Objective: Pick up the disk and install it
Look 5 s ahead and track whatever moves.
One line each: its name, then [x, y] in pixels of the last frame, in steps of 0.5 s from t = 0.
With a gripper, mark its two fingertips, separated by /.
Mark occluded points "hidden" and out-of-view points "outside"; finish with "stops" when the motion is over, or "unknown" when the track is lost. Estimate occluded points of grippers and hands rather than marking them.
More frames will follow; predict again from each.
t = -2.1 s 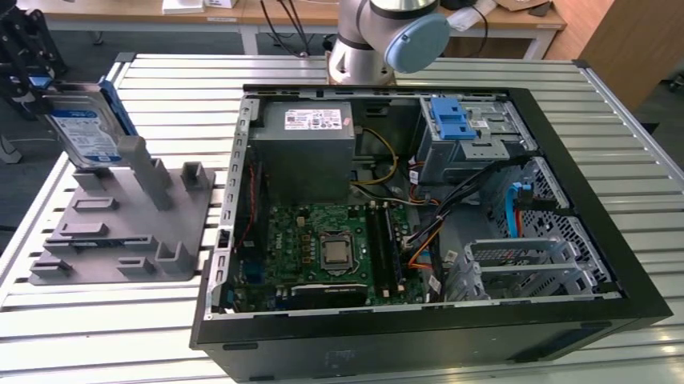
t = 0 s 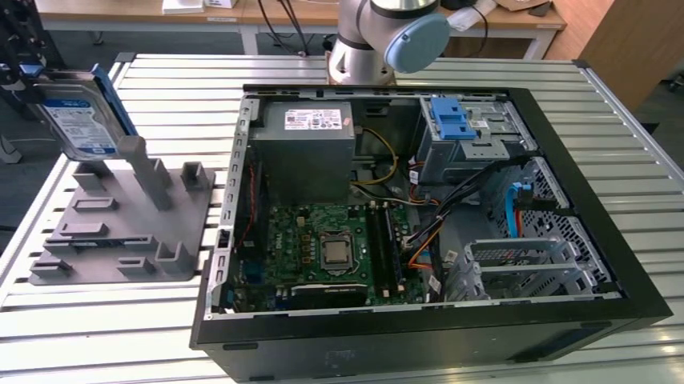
hard disk in blue caddy: [84, 117] [83, 115] [81, 112] [80, 110] [78, 108] [77, 106] [75, 103] [72, 99] [69, 94] [66, 88] [63, 82]
black robot gripper: [30, 99]/[37, 87] [28, 96]/[35, 85] [26, 93]/[33, 82] [24, 91]/[32, 79] [22, 88]/[30, 76] [20, 85]/[28, 74] [17, 82]/[25, 71] [14, 78]/[21, 66] [10, 73]/[17, 61] [6, 66]/[13, 54] [2, 59]/[8, 47]

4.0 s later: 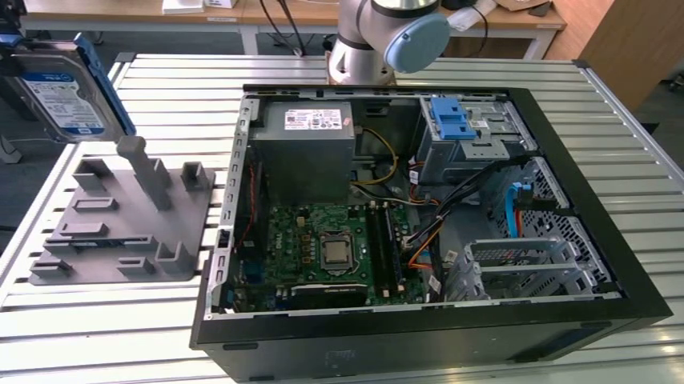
hard disk in blue caddy: [69, 94] [66, 88] [63, 82] [59, 74] [55, 69] [55, 69] [55, 68] [55, 68] [51, 63] [48, 57] [43, 51]
black robot gripper: [10, 73]/[17, 61] [6, 66]/[13, 54] [2, 59]/[8, 47] outside outside outside outside outside outside outside outside

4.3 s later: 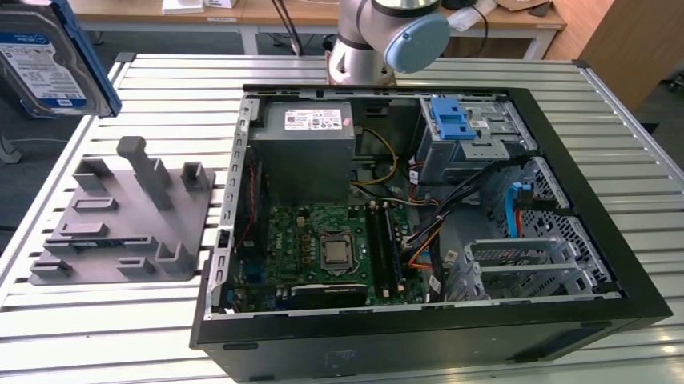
hard disk in blue caddy: [49, 60] [45, 53] [41, 47] [37, 40] [35, 36] [38, 36] [41, 35] [44, 35] [49, 35] [57, 35] [64, 35]

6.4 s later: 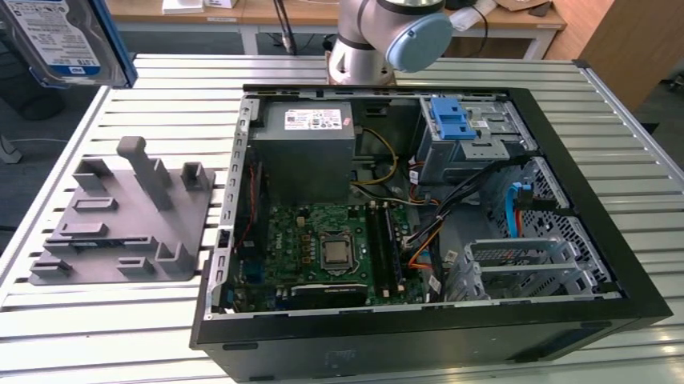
hard disk in blue caddy: [60, 27] [57, 20] [56, 18] [56, 16] [56, 16] [60, 15] [62, 15] [61, 16] [62, 18] [73, 20] [84, 23]

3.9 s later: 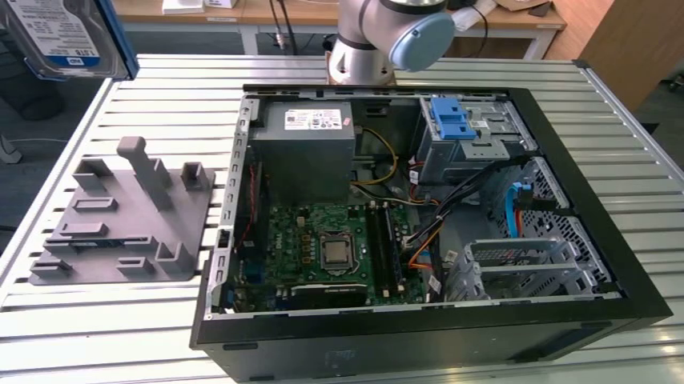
hard disk in blue caddy: [60, 17] [71, 20] [82, 22] [93, 25] [104, 28] [118, 30] [138, 31] [159, 31] [180, 31] [189, 31] [190, 31]

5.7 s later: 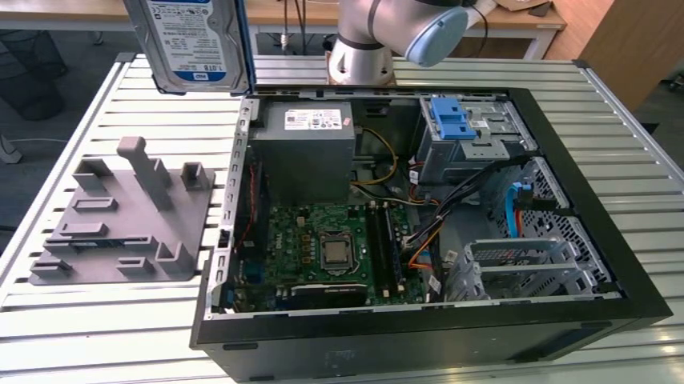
hard disk in blue caddy: [192, 31] [197, 33] [202, 35] [208, 39] [214, 43] [222, 46] [237, 48] [252, 50] [267, 51] [277, 55] [290, 57]
black robot gripper: outside outside outside outside outside [170, 6]/[174, 0] [188, 8]/[191, 0] [205, 10]/[208, 1] [222, 12]/[224, 1] [232, 17]/[234, 5] [246, 19]/[248, 6]

